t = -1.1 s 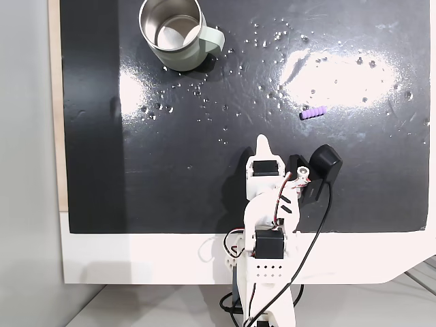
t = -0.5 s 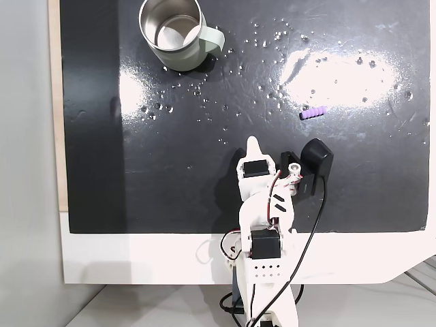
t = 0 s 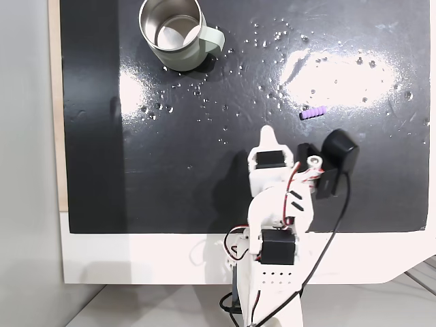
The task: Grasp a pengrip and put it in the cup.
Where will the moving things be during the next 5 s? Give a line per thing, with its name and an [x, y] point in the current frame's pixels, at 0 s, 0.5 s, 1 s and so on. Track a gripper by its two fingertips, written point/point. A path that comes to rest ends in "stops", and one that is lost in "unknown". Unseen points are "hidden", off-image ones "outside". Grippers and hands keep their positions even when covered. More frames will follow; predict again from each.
purple pen grip: [313, 113] [313, 113] [313, 113] [313, 113] [313, 113] [313, 113] [306, 100] [299, 87] [295, 79] hidden hidden
gripper: [271, 132]/[271, 132] [322, 110]/[322, 110] [325, 114]/[325, 114] [326, 116]/[326, 115] [322, 121]/[321, 102] [318, 124]/[317, 108] [317, 123]/[317, 122] [312, 104]/[312, 103] [284, 63]/[283, 62] [211, 27]/[211, 26] [181, 12]/[180, 11]

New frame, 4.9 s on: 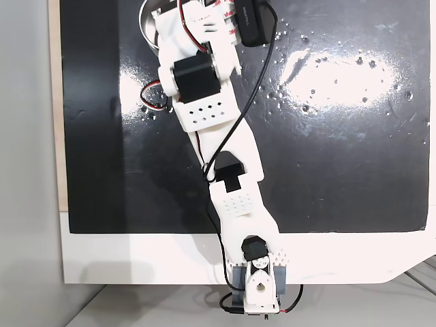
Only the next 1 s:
gripper: [186, 14]/[186, 13] [167, 18]/[167, 17] [169, 22]/[160, 1]

